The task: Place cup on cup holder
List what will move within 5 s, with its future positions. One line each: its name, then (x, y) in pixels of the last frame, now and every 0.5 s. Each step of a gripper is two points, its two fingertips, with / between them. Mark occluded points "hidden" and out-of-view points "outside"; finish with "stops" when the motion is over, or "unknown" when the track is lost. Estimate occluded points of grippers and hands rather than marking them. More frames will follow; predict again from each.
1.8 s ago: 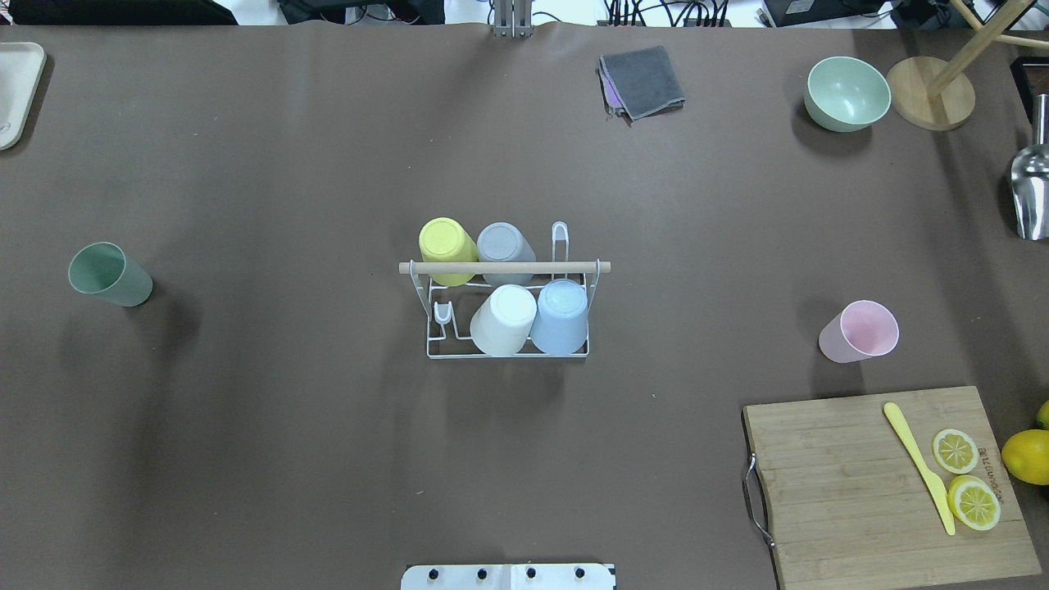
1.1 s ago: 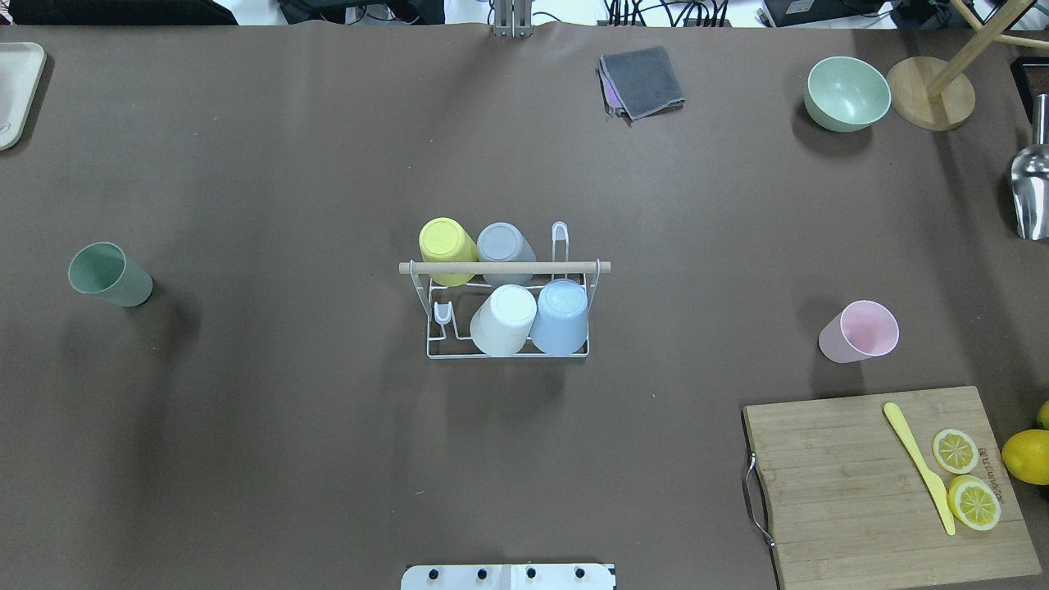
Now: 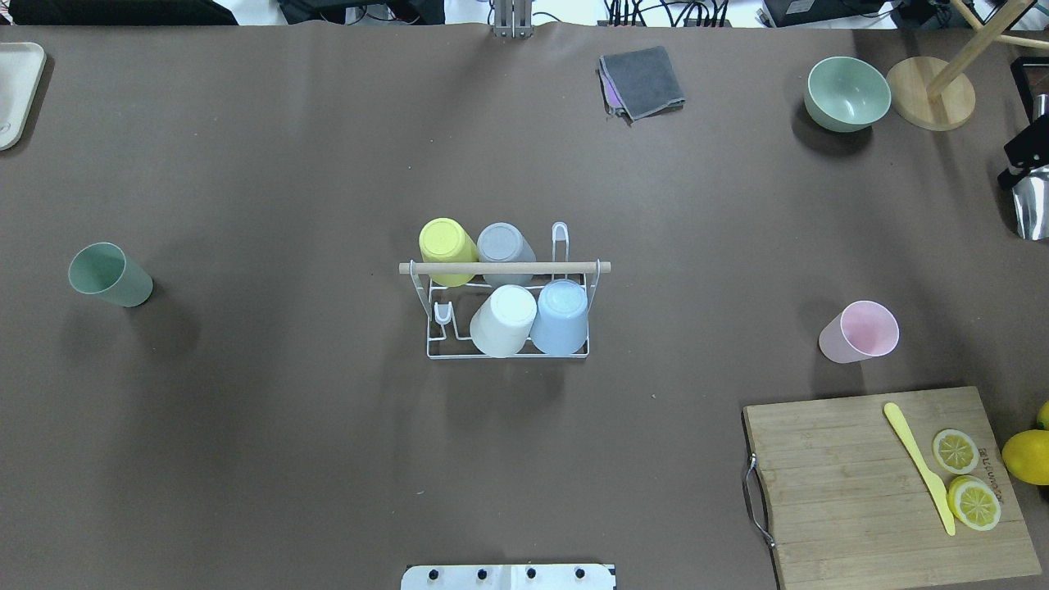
robot's left gripper: outside outside outside/(5, 83) outside/(35, 64) outside/(18, 43) outside/(73, 28) (88, 42)/(161, 54) (131, 95)/(199, 111) (110, 135)/(173, 156) (110, 177)/(166, 202) (118, 207)/(169, 235)
robot's right gripper: (1003, 188)/outside (918, 189)/(985, 188) (877, 207)/(942, 206) (849, 250)/(911, 249) (822, 284)/(882, 280) (801, 299)/(859, 294) (805, 307)/(863, 301) (812, 310)/(869, 305) (811, 321)/(869, 315) (808, 332)/(865, 326) (813, 342)/(867, 335)

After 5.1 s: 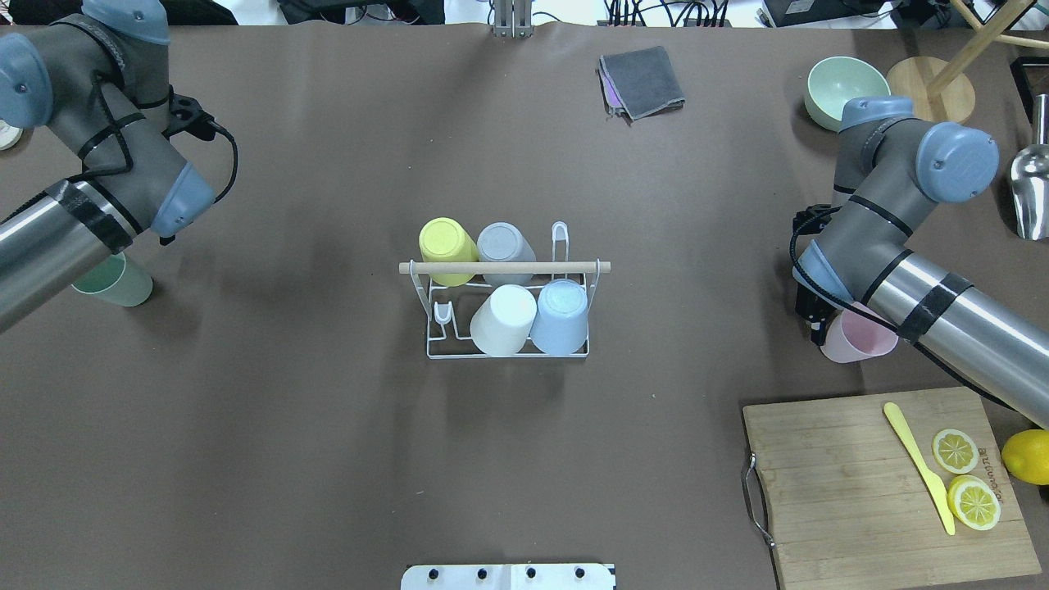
green cup: (110, 274) (110, 274) hidden hidden hidden hidden (84, 228) (72, 192) (62, 126) (81, 69) (105, 32)
pink cup: (859, 331) (859, 335) (871, 315) (885, 292) (910, 258) (937, 217) (948, 191) (954, 177) (954, 176) (949, 179) (939, 184)
robot's left gripper: (116, 211)/(167, 240) (113, 225)/(160, 258) (111, 245)/(156, 280) (103, 256)/(147, 293) (100, 262)/(144, 299) (106, 268)/(139, 295) (90, 239)/(127, 263) (75, 194)/(115, 215) (54, 115)/(98, 134) (85, 53)/(131, 68) outside/(154, 8)
robot's right gripper: (815, 344)/(867, 338) (821, 351)/(863, 347) (820, 349)/(862, 346) (837, 320)/(879, 318) (865, 272)/(907, 272) (891, 232)/(931, 233) (905, 201)/(941, 203) (907, 182)/(938, 183) (909, 183)/(932, 182) (908, 185)/(927, 183) (905, 186)/(920, 184)

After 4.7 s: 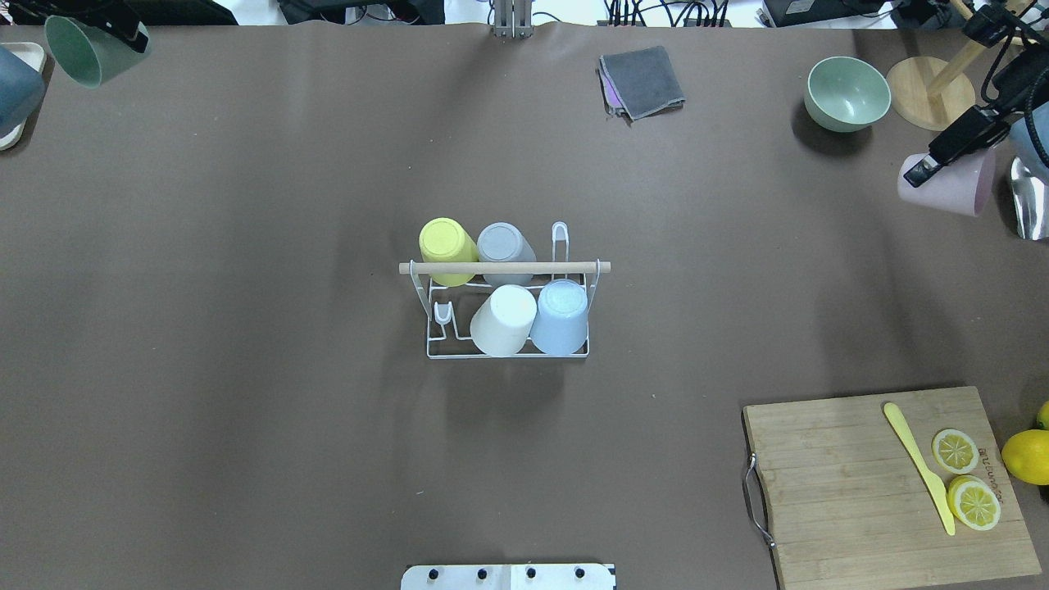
green cup: (93, 48) (114, 20) (145, 1) (221, 2) (303, 18) (352, 73) (387, 175) (404, 227) (408, 234) (417, 249) (431, 269)
pink cup: (947, 180) (933, 186) (918, 187) (904, 179) (889, 175) (875, 172) (872, 165) (861, 152) (826, 152) (796, 145) (764, 138)
robot's left gripper: (97, 29)/(143, 42) outside outside outside outside (340, 45)/(376, 54) (379, 160)/(415, 175) (391, 199)/(427, 215) (395, 207)/(430, 224) (404, 221)/(438, 238) (420, 245)/(456, 263)
robot's right gripper: (906, 185)/(924, 183) (900, 187)/(913, 185) (881, 188)/(889, 187) (866, 178)/(866, 178) (860, 172)/(850, 170) (846, 171)/(825, 169) (854, 162)/(822, 160) (847, 148)/(809, 145) (813, 150)/(773, 144) (784, 144)/(742, 137) (752, 140)/(710, 132)

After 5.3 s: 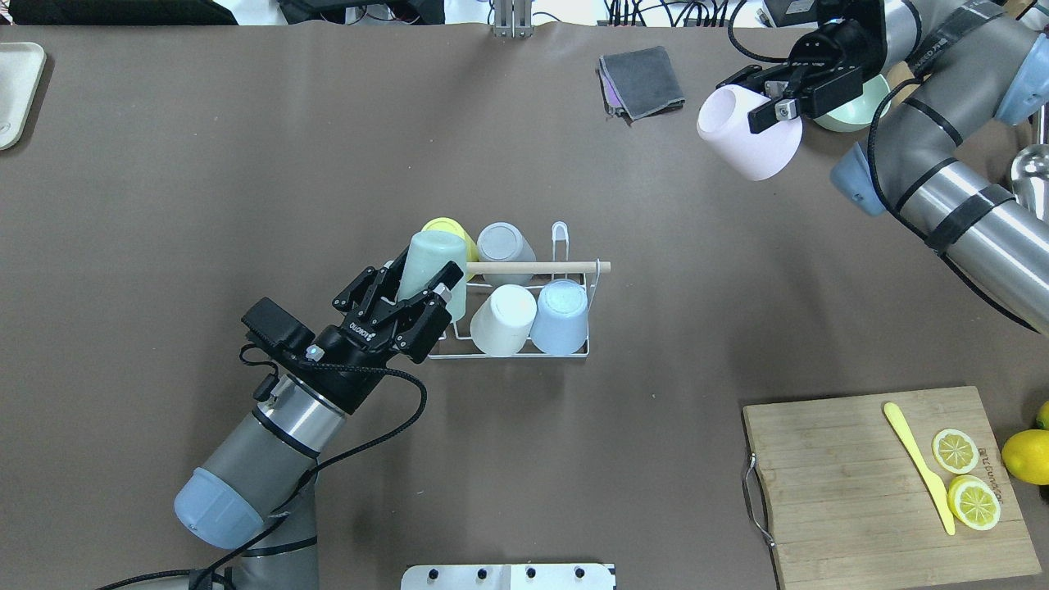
green cup: (433, 275) (437, 281) (437, 283) (445, 320) stops
pink cup: (749, 133) (714, 122) (679, 123) (642, 154) (625, 176) (613, 185) (602, 191) (588, 198) (577, 195) (571, 192) (565, 207)
robot's left gripper: (421, 250)/(456, 268) (423, 256)/(459, 273) (422, 254)/(458, 270) (413, 255)/(461, 276) (405, 238)/(453, 259) (385, 167)/(435, 189) (346, 77)/(397, 95) (282, 33)/(334, 46) (207, 29)/(261, 38) (136, 36)/(193, 40) (55, 50)/(116, 60)
robot's right gripper: (739, 132)/(697, 125) (703, 123)/(661, 114) (669, 126)/(625, 116) (628, 162)/(586, 151) (610, 188)/(570, 175) (605, 193)/(563, 176) (599, 195)/(558, 176) (582, 205)/(542, 186) (571, 201)/(529, 182) (568, 198)/(527, 177) (560, 220)/(520, 198)

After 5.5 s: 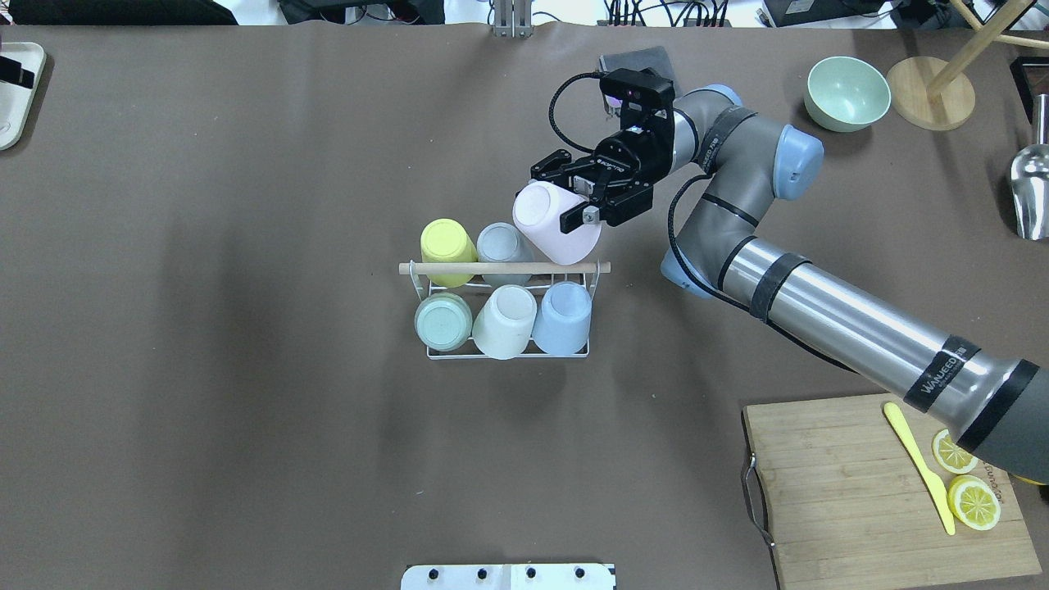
pink cup: (557, 223) (551, 223) (546, 223) (548, 225) (549, 227) (546, 229) (549, 240) (556, 258) (557, 265) stops
robot's left gripper: outside/(28, 78) outside outside outside outside outside outside outside outside outside outside
robot's right gripper: (552, 231)/(514, 209) (541, 233)/(503, 211) (541, 232)/(503, 210) (544, 233)/(507, 211) (544, 233)/(508, 212) (541, 234)/(508, 214) (538, 234)/(505, 214) (548, 232)/(506, 209) (559, 219)/(515, 195) (658, 174)/(609, 153) (755, 163)/(708, 145)

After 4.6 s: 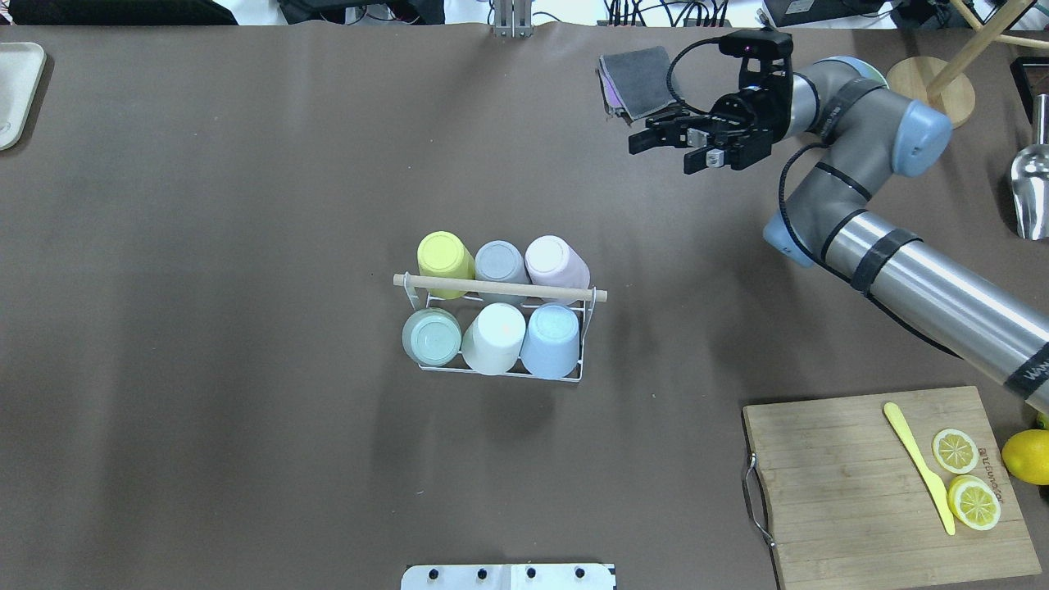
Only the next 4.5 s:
robot's right gripper: (675, 170)/(626, 150) (769, 165)/(723, 147) (857, 182)/(812, 168) (922, 199)/(884, 198) (953, 192)/(941, 201) (1007, 213)/(1025, 225) outside outside outside outside

